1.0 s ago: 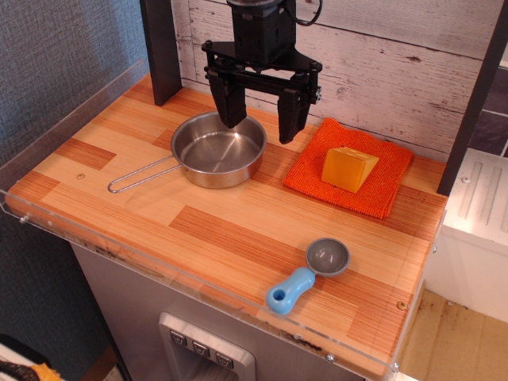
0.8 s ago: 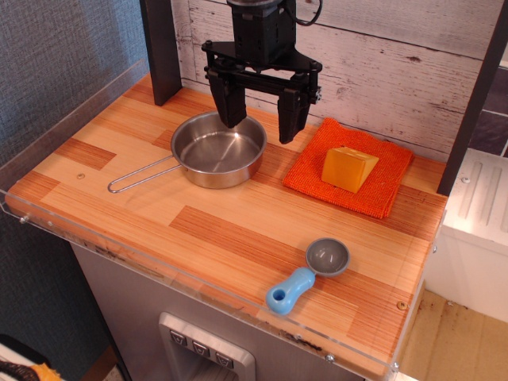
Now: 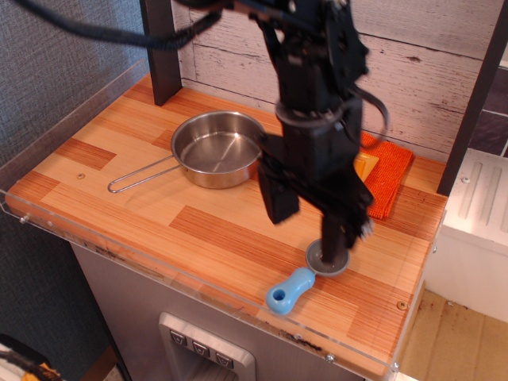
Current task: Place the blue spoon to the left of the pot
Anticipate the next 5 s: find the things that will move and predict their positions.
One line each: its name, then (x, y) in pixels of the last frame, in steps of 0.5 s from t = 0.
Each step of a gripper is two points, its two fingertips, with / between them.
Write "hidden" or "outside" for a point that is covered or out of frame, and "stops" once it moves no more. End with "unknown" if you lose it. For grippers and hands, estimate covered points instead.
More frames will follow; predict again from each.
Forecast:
blue-handled spoon with gray scoop: (309, 275) (311, 276) (314, 276) (324, 275) (305, 230) (219, 152) (140, 131) (105, 130) (99, 135) stops
black robot gripper: (283, 219)/(332, 260) (295, 250)/(338, 298) (296, 269)/(334, 319) (291, 280)/(319, 318) (268, 252)/(292, 275) (184, 177)/(210, 193) (111, 152)/(133, 162) (78, 150)/(99, 159) (67, 147)/(100, 162) (78, 101)/(122, 120) (153, 124)/(205, 145)

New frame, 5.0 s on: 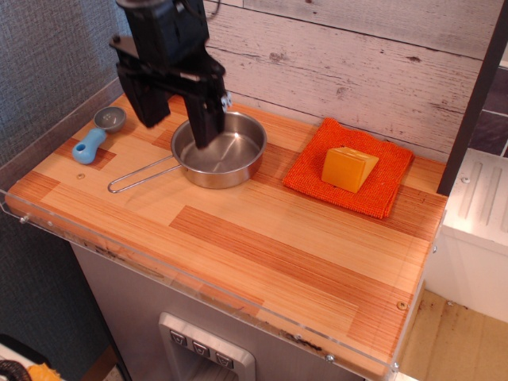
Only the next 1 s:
black robot gripper: (153, 124)/(205, 145) (171, 153)/(223, 174) (171, 158)/(223, 179)

